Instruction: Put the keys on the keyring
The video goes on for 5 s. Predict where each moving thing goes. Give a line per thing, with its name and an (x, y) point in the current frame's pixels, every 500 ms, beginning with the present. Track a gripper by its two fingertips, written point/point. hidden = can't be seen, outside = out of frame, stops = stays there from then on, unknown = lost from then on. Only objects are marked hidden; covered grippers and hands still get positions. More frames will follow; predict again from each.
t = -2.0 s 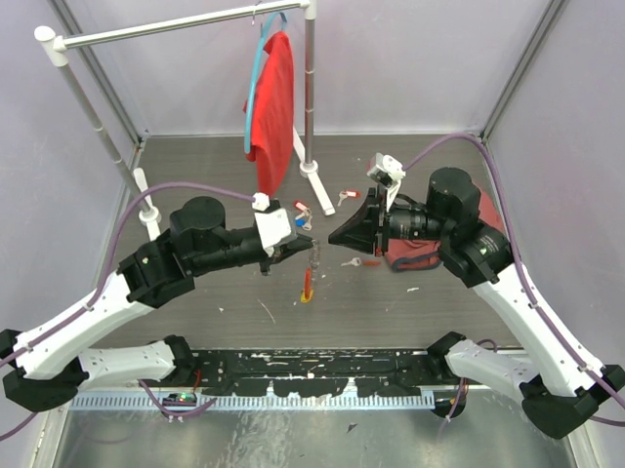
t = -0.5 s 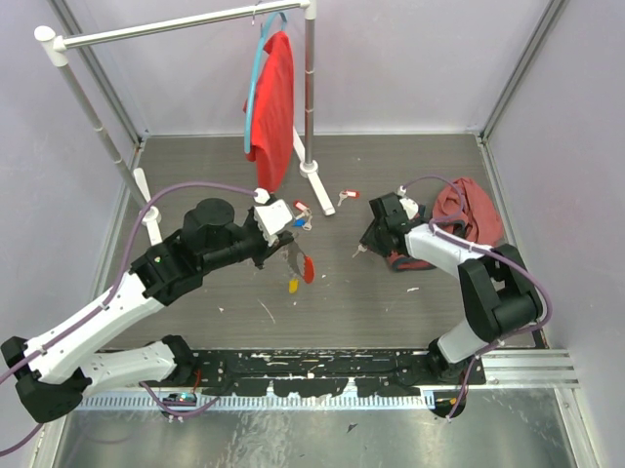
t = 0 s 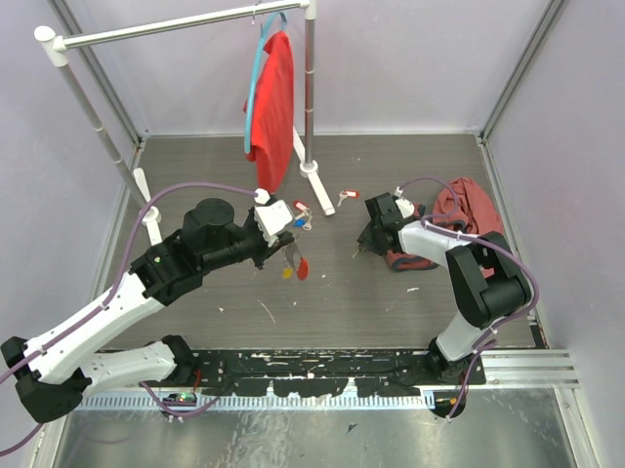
metal key holder with red handle: (297, 259) (298, 259) (298, 261) (296, 260) (304, 259) (318, 259) (327, 261) (328, 261) (327, 260) (326, 259) (323, 257)
key with red tag: (363, 248) (362, 248) (363, 248) (361, 222) (348, 239) (340, 245) (334, 247) (331, 246) (329, 245) stops
key with yellow tag: (287, 270) (302, 264) (302, 278) (290, 267) (292, 267) (310, 274) (323, 277) (326, 276) (326, 273) (319, 269) (314, 272)
robot's left gripper: (293, 236)/(293, 236) (293, 237)/(293, 237) (293, 237)/(293, 237) (297, 239)/(297, 239) (303, 237)/(303, 237) (312, 237)/(312, 237) (323, 238)/(323, 238) (326, 237)/(326, 237) (326, 236)/(326, 236) stops
robot's right gripper: (363, 243)/(369, 247) (363, 241)/(366, 243) (365, 242)/(365, 242) (365, 215)/(365, 215) (352, 225)/(352, 225) (343, 239)/(343, 238) (338, 237)/(338, 237) (333, 238)/(333, 238) stops

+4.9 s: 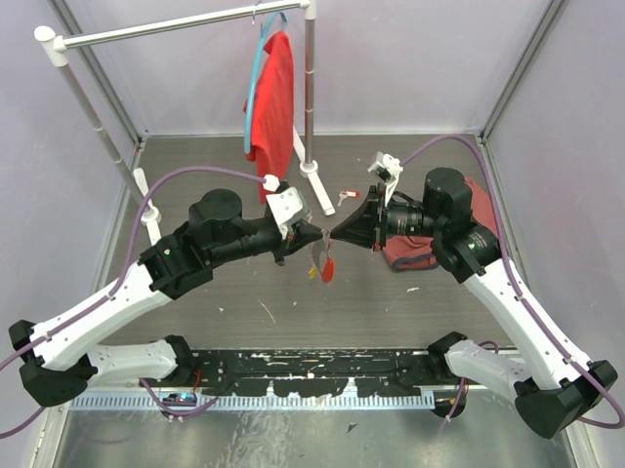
metal key holder with red handle: (322, 257) (329, 257) (323, 257) (322, 263) (336, 270) (342, 275) (338, 276) (338, 276) (342, 276) (343, 272) (340, 286)
key with red tag: (328, 242) (328, 242) (330, 242) (329, 249) (338, 256) (346, 263) (348, 264) (345, 263) (346, 262) (353, 261) (351, 274)
key with yellow tag: (312, 271) (325, 275) (320, 268) (311, 276) (335, 287) (347, 288) (328, 285) (332, 293) (348, 291) (332, 280) (329, 296)
robot's left gripper: (323, 232)/(323, 232) (323, 232)/(323, 232) (321, 230)/(321, 230) (318, 237)/(318, 237) (330, 241)/(330, 241) (339, 248)/(339, 248) (341, 248)/(341, 248) (342, 247)/(342, 247) (343, 247)/(343, 247) (328, 234)/(331, 256) (322, 244)/(328, 263)
robot's right gripper: (332, 233)/(332, 233) (332, 234)/(333, 232) (333, 240)/(336, 232) (347, 246)/(350, 226) (348, 250)/(348, 228) (349, 249)/(348, 233) (348, 251)/(347, 239) (347, 251)/(346, 243) (346, 248)/(346, 248) (352, 249)/(352, 249) (355, 274)/(355, 274)

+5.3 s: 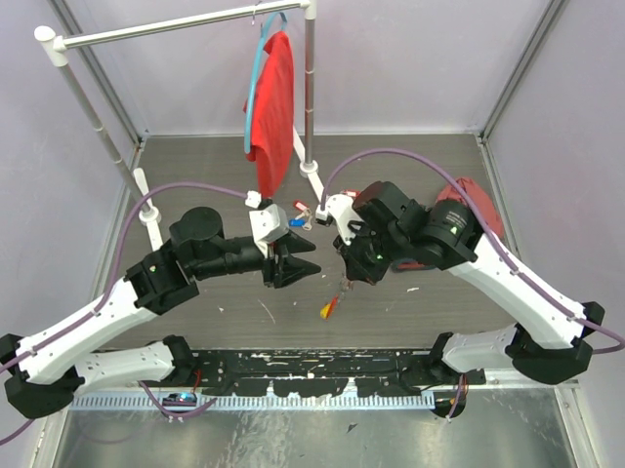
key with red tag: (350, 284) (343, 287) (337, 287) (336, 286) (339, 281) (341, 277) (338, 276) (338, 271) (339, 277) (342, 278) (349, 278)
key with yellow tag: (327, 309) (323, 316) (351, 292) (351, 296) (342, 299) (337, 299) (337, 298) (327, 306) (318, 307) (328, 306) (341, 304)
robot's left gripper: (317, 249)/(322, 267) (329, 257)/(332, 278) (335, 269)/(335, 279) (337, 276)/(337, 277) (333, 271)/(333, 271) (336, 268)/(336, 268) (335, 267)/(335, 267) (334, 270)/(334, 270) (335, 271)/(335, 271) (331, 261)/(332, 270) (327, 259)/(330, 270)
robot's right gripper: (351, 276)/(351, 276) (342, 276)/(342, 276) (339, 278)/(339, 278) (340, 279)/(340, 279) (342, 272)/(347, 261) (342, 268)/(349, 252) (335, 269)/(341, 257) (338, 270)/(342, 262) (338, 270)/(338, 269) (339, 269)/(339, 268) (344, 269)/(344, 269)

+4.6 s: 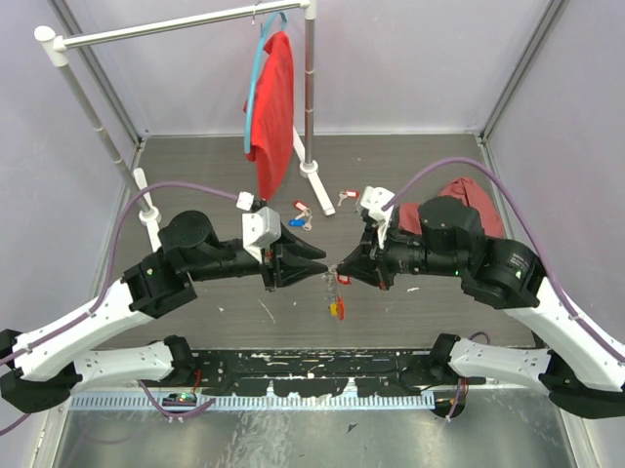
key with red tag: (343, 278) (352, 278) (355, 277) (355, 277) (354, 277) (352, 275) (347, 270) (346, 268) (346, 270) (345, 271) (340, 267)
key with yellow tag: (333, 306) (343, 303) (331, 301) (337, 303) (341, 296) (333, 304) (338, 299) (336, 293) (330, 294) (331, 297) (324, 292)
robot's left gripper: (327, 256)/(329, 266) (327, 261)/(330, 272) (335, 259)/(338, 272) (340, 260)/(343, 272) (342, 262)/(345, 271) (345, 266)/(345, 266) (344, 263)/(344, 263) (343, 261)/(343, 261) (343, 261)/(343, 261) (340, 260)/(340, 260) (332, 257)/(332, 257)
robot's right gripper: (339, 268)/(340, 267) (347, 269)/(347, 269) (350, 268)/(350, 267) (349, 267)/(349, 267) (347, 267)/(348, 267) (349, 268)/(350, 267) (352, 271)/(359, 260) (345, 270)/(353, 262) (345, 260)/(350, 256) stops

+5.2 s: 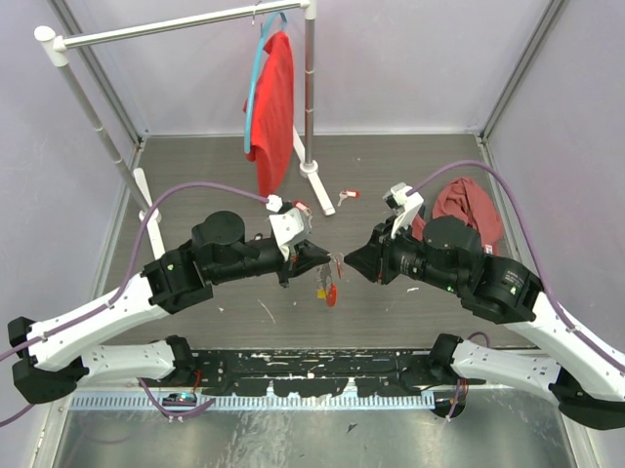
key with yellow tag: (321, 291) (328, 292) (325, 292) (327, 291) (327, 290) (323, 292) (323, 292) (321, 292) (317, 287) (321, 290) (330, 301)
robot's right gripper: (347, 258)/(350, 255) (345, 254)/(353, 248) (336, 254)/(344, 249) (335, 255)/(339, 252) (339, 256)/(341, 255) (341, 256)/(341, 256) (338, 256)/(338, 256) (335, 256)/(335, 256) (331, 259)/(335, 257) (360, 261)/(366, 252) (346, 271)/(350, 255)

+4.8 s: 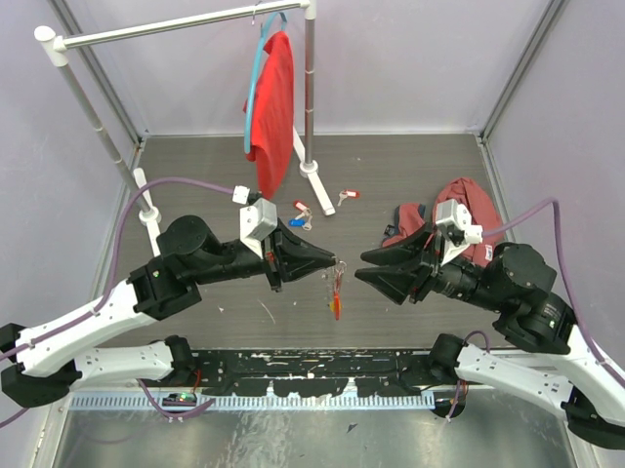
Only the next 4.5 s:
metal key holder with red handle: (334, 289) (332, 293) (333, 298) (333, 302) (341, 311) (346, 305) (333, 296) (331, 302) (329, 308) (332, 313)
key with red tag: (340, 275) (341, 281) (340, 288) (339, 289) (349, 301) (356, 294) (344, 285) (346, 297) (344, 303) (341, 303)
key with yellow tag: (332, 302) (327, 298) (326, 307) (337, 315) (330, 309) (345, 312) (339, 305) (340, 314) (336, 321) (333, 317)
robot's left gripper: (336, 258)/(336, 258) (338, 266)/(338, 266) (340, 271)/(340, 271) (340, 270)/(340, 270) (341, 283)/(341, 288) (337, 273)/(337, 287) (305, 265)/(309, 280) (319, 271)/(325, 291) (332, 276)/(335, 292) (336, 282)/(337, 290)
robot's right gripper: (354, 269)/(359, 254) (340, 274)/(342, 261) (336, 274)/(337, 267) (336, 272)/(336, 272) (344, 283)/(344, 283) (351, 277)/(351, 277) (340, 278)/(340, 278) (347, 285)/(347, 285) (340, 289)/(340, 289) (340, 290)/(340, 290)

